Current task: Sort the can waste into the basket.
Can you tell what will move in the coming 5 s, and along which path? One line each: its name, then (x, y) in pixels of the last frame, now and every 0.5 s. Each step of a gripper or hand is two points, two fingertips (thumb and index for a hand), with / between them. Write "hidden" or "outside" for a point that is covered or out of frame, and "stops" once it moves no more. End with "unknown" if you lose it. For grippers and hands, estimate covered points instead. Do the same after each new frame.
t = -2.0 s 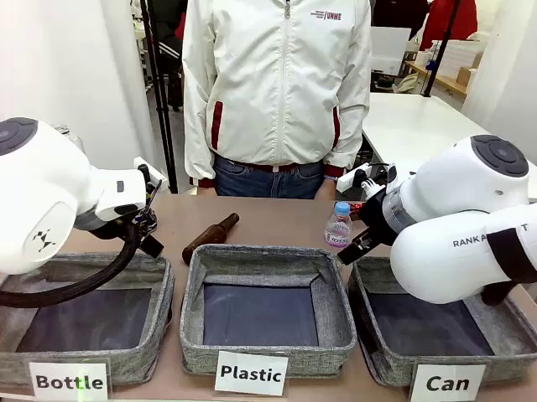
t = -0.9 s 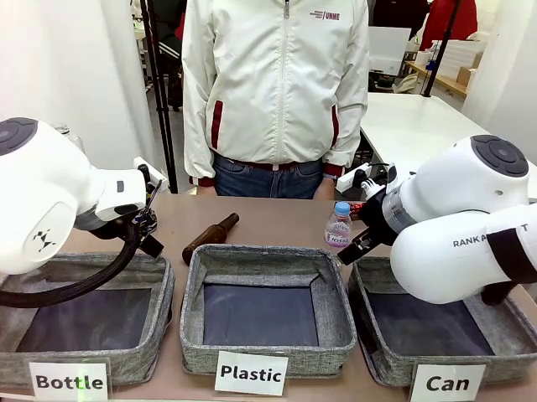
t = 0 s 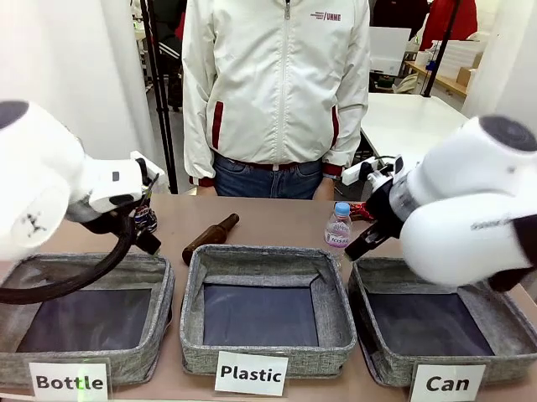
small water bottle with blue cap: (337, 234) (337, 234) (337, 234) (337, 234) (337, 234) (336, 234) (312, 269) (288, 303) (261, 330) (236, 311) (235, 311)
hand on the left: (215, 206)/(207, 219) (215, 206)/(207, 219) (215, 206)/(207, 219) (213, 206)/(206, 218) (212, 204)/(204, 217) (210, 202)/(202, 214) (210, 199)/(203, 211) (211, 196)/(204, 208) (221, 198)/(214, 209) (239, 201)/(232, 213) (232, 203)/(224, 216)
hand on the right: (314, 203)/(320, 216) (314, 203)/(320, 216) (313, 203)/(319, 216) (314, 189)/(318, 202) (322, 189)/(329, 205) (319, 226)/(344, 245) (316, 224)/(325, 251) (313, 221)/(306, 257) (321, 199)/(303, 230) (323, 163)/(305, 173) (339, 201)/(345, 213)
robot's left gripper: (155, 254)/(125, 235) (128, 234)/(101, 222) outside outside outside outside (16, 194)/(27, 213) (94, 198)/(85, 210) (110, 188)/(94, 196) (122, 210)/(106, 204) (125, 223)/(110, 211)
robot's right gripper: (373, 236)/(344, 255) (431, 209)/(400, 204) outside outside outside stops

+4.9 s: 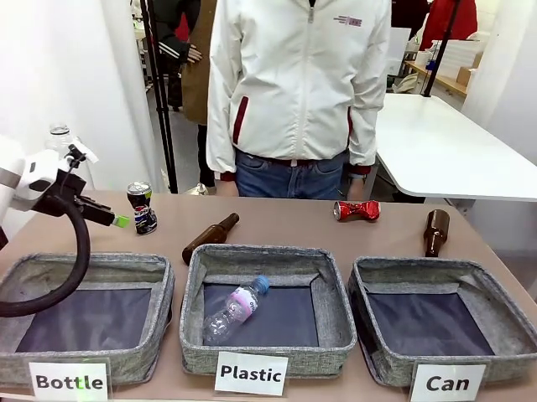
crushed black Pepsi can: (142, 208) (142, 208) (142, 208) (142, 208) (142, 208) (142, 206) (139, 201) (118, 202) (22, 226) (6, 231) (8, 232)
brown glass bottle: (435, 233) (435, 233) (435, 233) (435, 233) (435, 233) (435, 233) (407, 216) (368, 194) (309, 165) (244, 182) (177, 225)
hand on the left: (237, 203)/(229, 215) (211, 205)/(204, 218) (206, 207)/(199, 219) (211, 207)/(203, 219) (219, 210)/(211, 222) (229, 208)/(222, 221) (232, 205)/(225, 217) (241, 194)/(235, 210) (282, 156)/(282, 186) (252, 173)/(239, 194) (197, 215)/(168, 228)
hand on the right: (345, 201)/(351, 213) (315, 201)/(321, 214) (316, 203)/(321, 216) (320, 201)/(325, 213) (335, 179)/(336, 189) (403, 221)/(428, 229) (396, 216)/(419, 226) (361, 192)/(373, 206) (305, 160)/(302, 177) (310, 178)/(312, 189) (323, 197)/(331, 202)
robot's left gripper: (126, 223)/(111, 211) (128, 225)/(113, 214) (139, 228)/(124, 216) (149, 221)/(132, 211) (155, 213)/(137, 204) (155, 212)/(147, 207) (155, 211)/(151, 208) (147, 211)/(147, 211) (41, 263)/(41, 263) (11, 271)/(11, 271) (41, 256)/(41, 256)

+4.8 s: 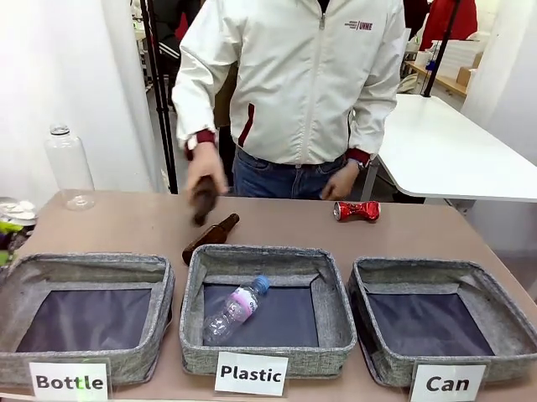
crushed black Pepsi can: (8, 232) hidden hidden hidden hidden (154, 199) (343, 180) (420, 214) (472, 248) (474, 278) (436, 325)
brown glass bottle: (204, 199) (137, 264) (97, 305) (95, 308) (83, 311) (64, 318) (53, 322) stops
hand on the left: (224, 192)/(200, 203) (156, 251)/(121, 265) (112, 284)/(70, 301) (131, 242)/(99, 258) (185, 189)/(171, 200) (216, 201)/(208, 212) (200, 209)/(192, 220) outside outside outside outside
hand on the right: (322, 197)/(331, 202) (325, 197)/(332, 203) (327, 197)/(333, 204) (325, 199)/(331, 207) (317, 201)/(323, 212) (307, 202)/(313, 214) outside outside outside outside outside
robot's left gripper: (20, 268)/(20, 268) (8, 254)/(8, 254) outside outside outside (164, 239)/(164, 239) (341, 212)/(341, 212) (413, 240)/(413, 240) (462, 271)/(462, 271) (477, 304)/(469, 272) (477, 301)/(465, 259)

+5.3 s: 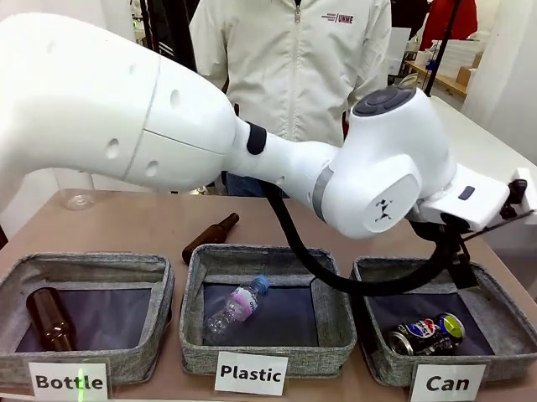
large clear plastic bottle: (71, 168) (73, 169) (183, 173) (251, 172) (273, 198) (280, 247) (278, 307) (268, 312) stops
hand on the left: outside (76, 152)/(58, 161) (188, 159)/(164, 172) (245, 151)/(250, 188) (270, 176)/(264, 213) (284, 215)/(263, 256) (270, 237)/(268, 265) (261, 195)/(267, 206) (242, 200)/(243, 212) (223, 205)/(218, 217) (214, 207)/(206, 220)
hand on the right: outside (331, 204)/(336, 216) (326, 204)/(332, 216) (327, 204)/(332, 216) (328, 203)/(333, 215) (330, 201)/(335, 213) (331, 200)/(336, 211) (326, 201)/(331, 213) (321, 202)/(327, 214) (316, 202)/(322, 215) (315, 203)/(321, 215)
robot's left gripper: (472, 287)/(460, 249) (411, 265)/(388, 230) (260, 167)/(242, 167) (27, 155)/(39, 187) outside stops
robot's right gripper: outside outside (518, 238)/(531, 195) (441, 224)/(450, 181) (465, 207)/(474, 164) (462, 208)/(470, 165) (462, 208)/(470, 165) (458, 213)/(459, 172) (418, 202)/(391, 185) (399, 192)/(370, 189) (392, 192)/(367, 193)

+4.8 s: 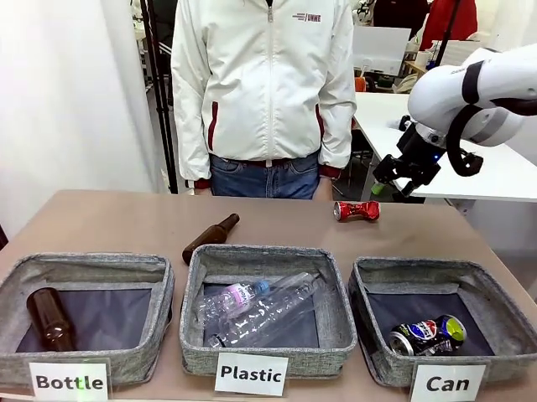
crushed red can: (357, 210) (357, 210) (357, 210) (357, 210) (357, 210) (357, 210) (359, 211) (361, 211) (365, 206) (396, 189) (447, 200)
brown glass bottle: (209, 240) (209, 240) (209, 240) (209, 240) (209, 240) (206, 239) (184, 233) (162, 227) (132, 251) (114, 301) (109, 314)
hand on the left: (211, 208)/(204, 220) (218, 206)/(210, 219) (225, 205)/(216, 218) (227, 217)/(216, 226) (218, 232)/(218, 235) (195, 246)/(215, 244) (179, 231)/(186, 246) (164, 216)/(157, 248) (142, 237)/(121, 276) (129, 290)/(95, 317) (130, 291)/(87, 312)
hand on the right: (313, 203)/(319, 215) (318, 203)/(323, 216) (322, 203)/(328, 216) (331, 206)/(336, 218) (332, 207)/(337, 219) (322, 207)/(328, 219) (321, 207)/(327, 219) (320, 206)/(326, 219) (319, 205)/(325, 218) (317, 201)/(323, 214) (315, 200)/(321, 212)
robot's right gripper: (402, 196)/(373, 192) (376, 181)/(361, 192) (365, 190)/(378, 206) (366, 187)/(381, 204) (363, 187)/(373, 206) (358, 207)/(366, 226) (358, 215)/(363, 228) (360, 220)/(363, 226) (361, 223)/(361, 224) (389, 205)/(389, 205) (438, 222)/(438, 222)

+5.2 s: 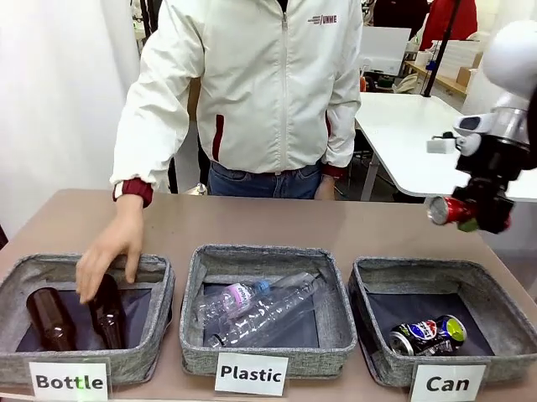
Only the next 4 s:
crushed black Pepsi can: (428, 336) (428, 336) (428, 336) (428, 336) (431, 340) (435, 346) stops
crushed red can: (468, 213) (485, 238) (479, 259) (472, 280) (454, 296) (434, 306) stops
brown glass bottle: (107, 312) (102, 313) (97, 314) (92, 315) stops
hand on the left: (131, 281)/(85, 302) (199, 193)/(186, 199) (195, 200)/(185, 208) (192, 207)/(183, 217) (191, 211)/(184, 223) (192, 213)/(185, 224) outside outside outside
hand on the right: (315, 200)/(321, 213) (308, 205)/(314, 218) (301, 205)/(307, 217) (295, 204)/(301, 217) (294, 205)/(300, 218) (298, 207)/(304, 219) (308, 207)/(314, 219) (322, 209)/(328, 221) (326, 210)/(332, 223)
robot's right gripper: (459, 242)/(459, 242) (473, 268)/(473, 268) (463, 270)/(474, 275) (467, 272)/(485, 281) (463, 268)/(491, 281) (427, 220)/(438, 219) (416, 168)/(429, 150) (415, 179)/(427, 163) (415, 178)/(427, 162)

